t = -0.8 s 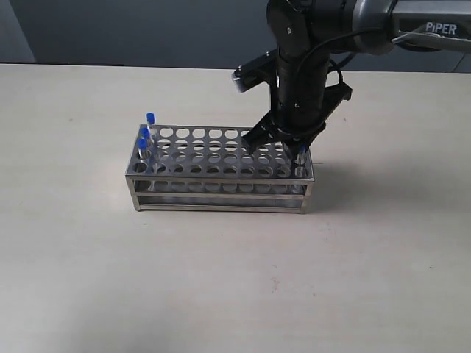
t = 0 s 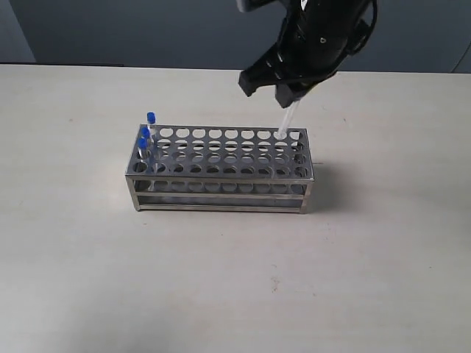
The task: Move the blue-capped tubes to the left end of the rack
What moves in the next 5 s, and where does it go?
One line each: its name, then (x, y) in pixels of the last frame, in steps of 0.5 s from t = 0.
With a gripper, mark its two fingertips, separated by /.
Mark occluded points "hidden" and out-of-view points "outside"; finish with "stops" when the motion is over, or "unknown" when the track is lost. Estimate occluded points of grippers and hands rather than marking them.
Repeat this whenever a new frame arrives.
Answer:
blue-capped clear tube: (290, 113) (179, 127) (151, 141) (145, 146) (142, 152) (140, 155) (139, 156) (137, 156) (137, 156) (136, 157) (134, 160)
robot's right gripper: (278, 106)/(287, 101) (151, 114)/(160, 109) (134, 139)/(142, 133) (128, 142)/(136, 137) (123, 150)/(130, 144) (117, 160)/(124, 153) (101, 162)/(109, 155) (104, 163)/(111, 156) (108, 164)/(115, 157) (111, 165)/(119, 159) (98, 179)/(120, 162)

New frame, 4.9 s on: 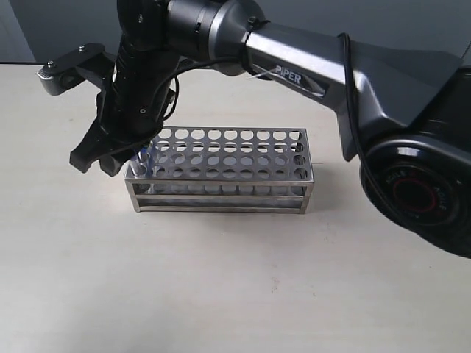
blue-capped clear tube: (133, 159) (137, 163) (138, 163) (138, 162) (139, 167) (139, 173) stops
robot's right gripper: (100, 178)/(120, 162) (107, 179)/(129, 162) (120, 166)/(128, 159) (117, 162)/(125, 155) (120, 171)/(127, 165) (114, 189)/(139, 169) (106, 152)/(137, 130) (125, 57)/(145, 44) outside outside outside

